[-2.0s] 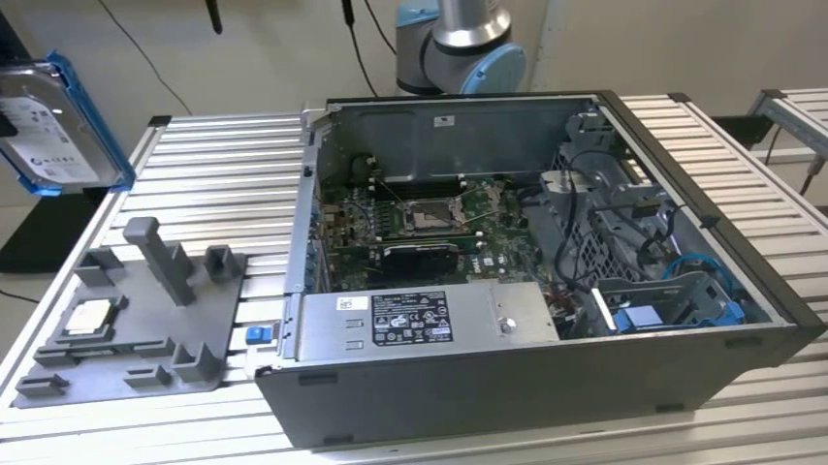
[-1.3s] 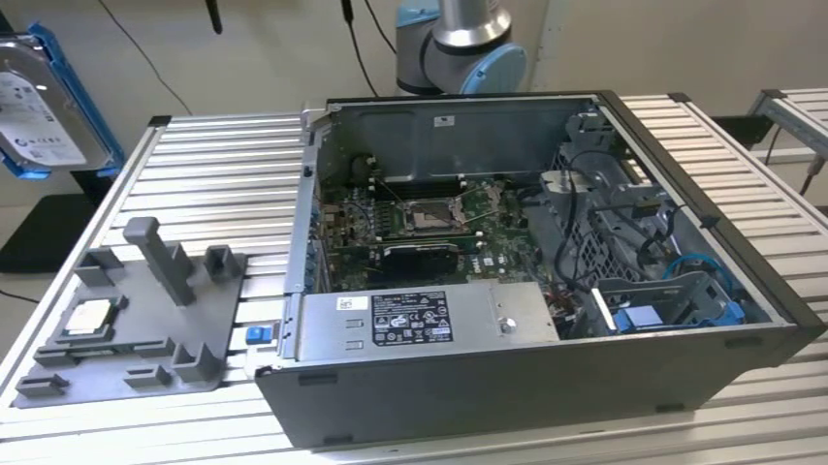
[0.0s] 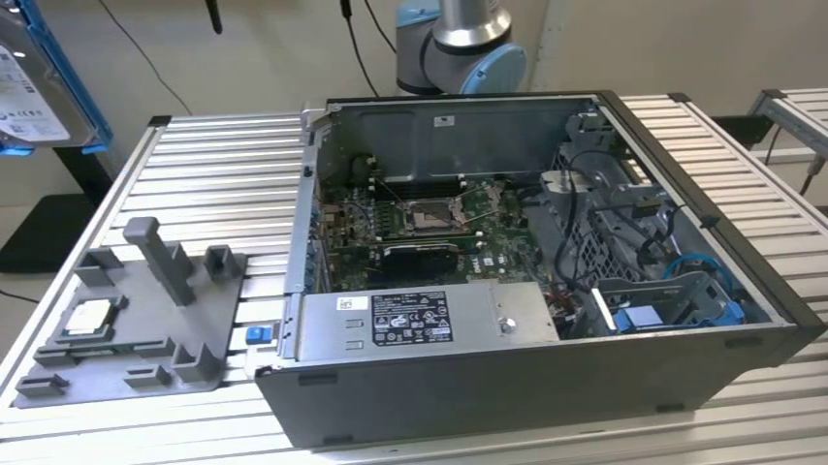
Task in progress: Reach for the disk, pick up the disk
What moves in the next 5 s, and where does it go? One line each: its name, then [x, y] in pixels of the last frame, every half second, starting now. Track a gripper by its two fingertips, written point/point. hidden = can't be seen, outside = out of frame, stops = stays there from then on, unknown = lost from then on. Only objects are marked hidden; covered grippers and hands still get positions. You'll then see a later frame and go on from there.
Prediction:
hard disk in blue caddy: [13, 75] [7, 63] [3, 53] [0, 44] [0, 40] [0, 40] [2, 40] [5, 39] [18, 38] [30, 37] [43, 37]
gripper: outside outside outside outside outside outside outside outside outside outside [2, 40]/[2, 40]

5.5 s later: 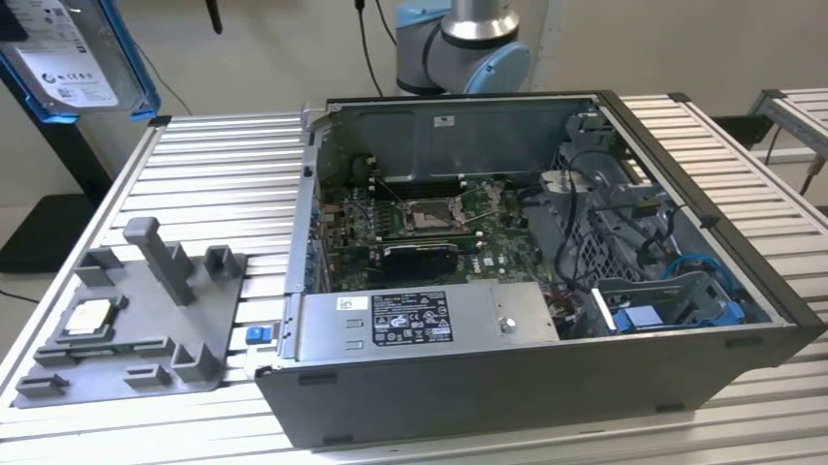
hard disk in blue caddy: [56, 36] [64, 36] [72, 36] [82, 35] [92, 34] [102, 34] [115, 33] [129, 32] [143, 32] [157, 31] [171, 31]
gripper: [15, 40]/[15, 40] [28, 39]/[28, 39] [39, 39]/[39, 39] [49, 38]/[49, 38] [59, 38]/[59, 38] [70, 37]/[70, 37] [83, 37]/[83, 37] [97, 36]/[97, 36] [111, 36]/[111, 36] [125, 35]/[125, 35] [139, 35]/[139, 35]

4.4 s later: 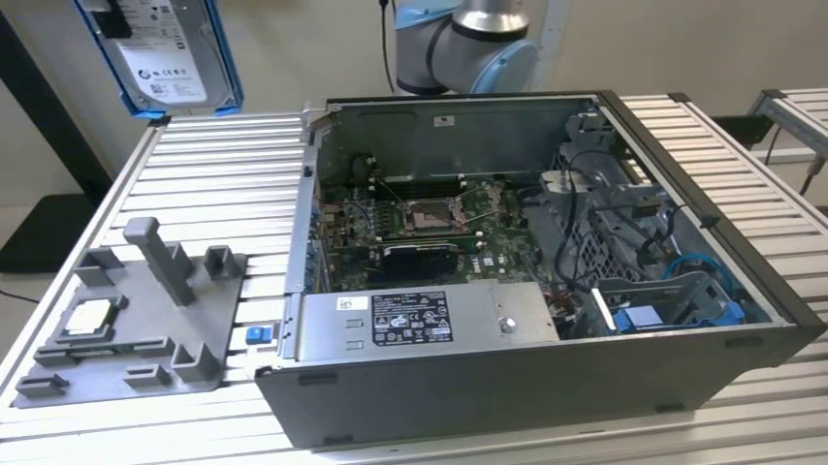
hard disk in blue caddy: [154, 31] [168, 31] [182, 31] [195, 30] [211, 29] [227, 28] [243, 28] [257, 27] [277, 27] [294, 26] [314, 25]
gripper: [122, 35]/[122, 35] [136, 35]/[136, 35] [151, 34]/[151, 34] [165, 34]/[165, 34] [180, 33]/[180, 33] [195, 33]/[195, 33] [212, 32]/[212, 32] [230, 31]/[230, 31] [249, 31]/[249, 31] [268, 30]/[268, 30] [286, 29]/[286, 29]

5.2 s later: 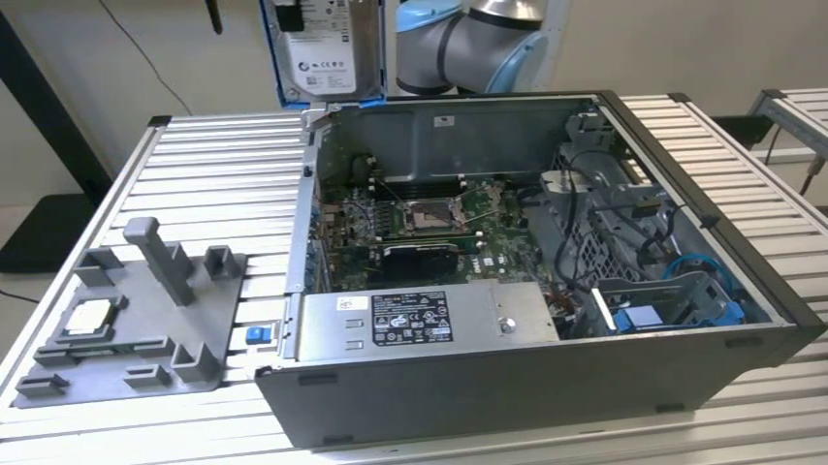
hard disk in blue caddy: [322, 25] [340, 25] [356, 24] [372, 24] [389, 23] [407, 22] [425, 21] [443, 21] [460, 20] [476, 19] [492, 19]
gripper: [293, 29]/[293, 29] [311, 29]/[311, 29] [329, 28]/[329, 28] [346, 27]/[346, 27] [363, 27]/[363, 27] [380, 26]/[380, 26] [397, 26]/[397, 26] [413, 25]/[413, 25] [430, 24]/[430, 24] [446, 24]/[446, 24] [462, 23]/[462, 23]

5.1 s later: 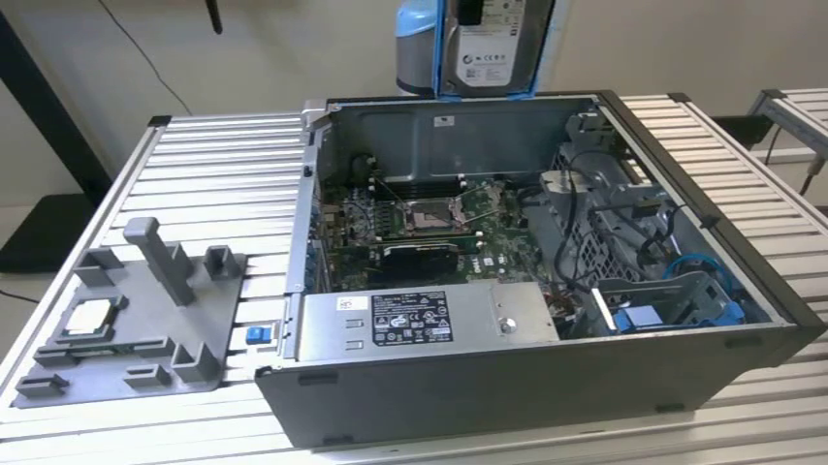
hard disk in blue caddy: [495, 19] [513, 19] [530, 18] [548, 17] [566, 17] [583, 16] [595, 15] [602, 15] [610, 15] [617, 16] [621, 19]
gripper: [465, 23]/[465, 23] [482, 23]/[482, 23] [499, 22]/[499, 22] [517, 22]/[517, 22] [535, 21]/[535, 21] [552, 21]/[552, 21] [569, 20]/[569, 20] [582, 20]/[582, 20] stops

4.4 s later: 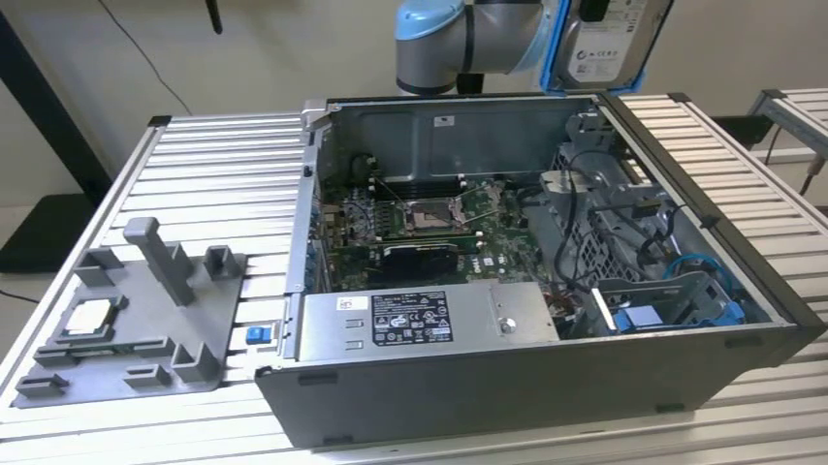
hard disk in blue caddy: [616, 15] [620, 19] [625, 22] [629, 25] [635, 30] [642, 35] [651, 43] [659, 49] [667, 56] [677, 63] [687, 72]
gripper: [583, 20]/[583, 20] [584, 21]/[584, 21] [589, 25]/[589, 25] [595, 31]/[595, 31] [600, 36]/[600, 36] [606, 41]/[606, 41] [612, 49]/[612, 49] [618, 57]/[618, 57] [625, 66]/[625, 66] [634, 75]/[634, 75] [643, 85]/[643, 85]

